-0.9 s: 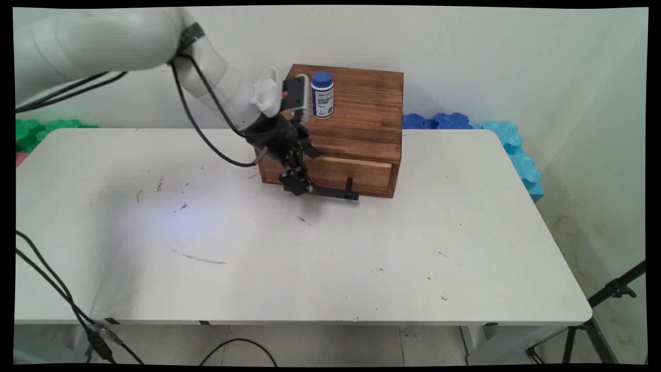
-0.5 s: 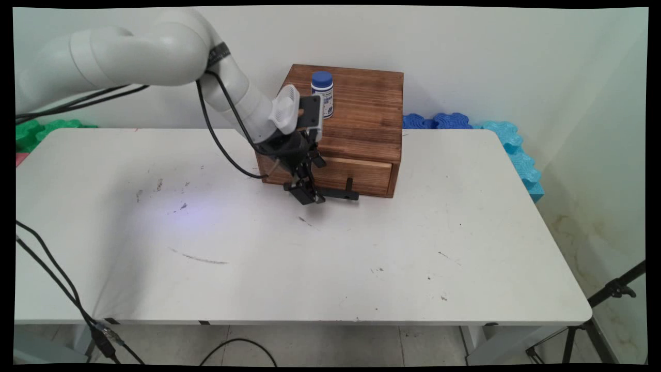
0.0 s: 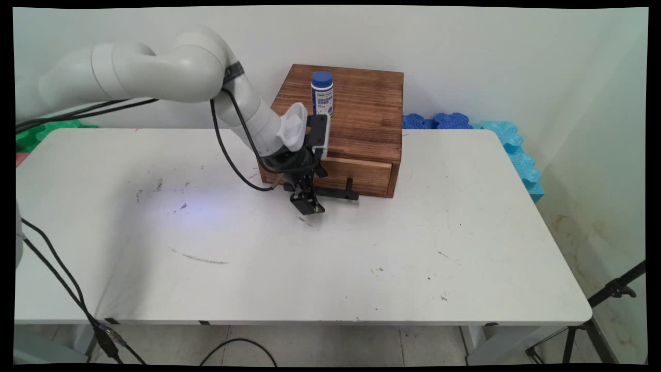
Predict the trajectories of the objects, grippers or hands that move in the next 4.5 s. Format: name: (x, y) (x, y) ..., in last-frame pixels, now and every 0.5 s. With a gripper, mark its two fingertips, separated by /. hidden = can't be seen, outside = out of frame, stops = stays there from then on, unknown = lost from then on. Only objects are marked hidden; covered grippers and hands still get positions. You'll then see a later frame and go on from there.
wooden drawer with black handle: (330, 147) (330, 147) (330, 147) (330, 147) (329, 153) (328, 159) (326, 170) (322, 184) (318, 197) (314, 210)
blue rectangular box: hidden hidden hidden hidden hidden (325, 165) (323, 174) (319, 189) (314, 204) (311, 217)
orange and black snack packet: hidden hidden hidden hidden hidden hidden (342, 158) (341, 165) (340, 176) (339, 186)
black robot gripper: (325, 176)/(323, 211) (326, 181)/(323, 216) (327, 186)/(324, 219) (326, 189)/(324, 223) (323, 198)/(320, 234) (320, 207)/(316, 245) (313, 221)/(308, 262) (306, 239)/(301, 284) (302, 257)/(297, 306) (299, 274)/(294, 326)

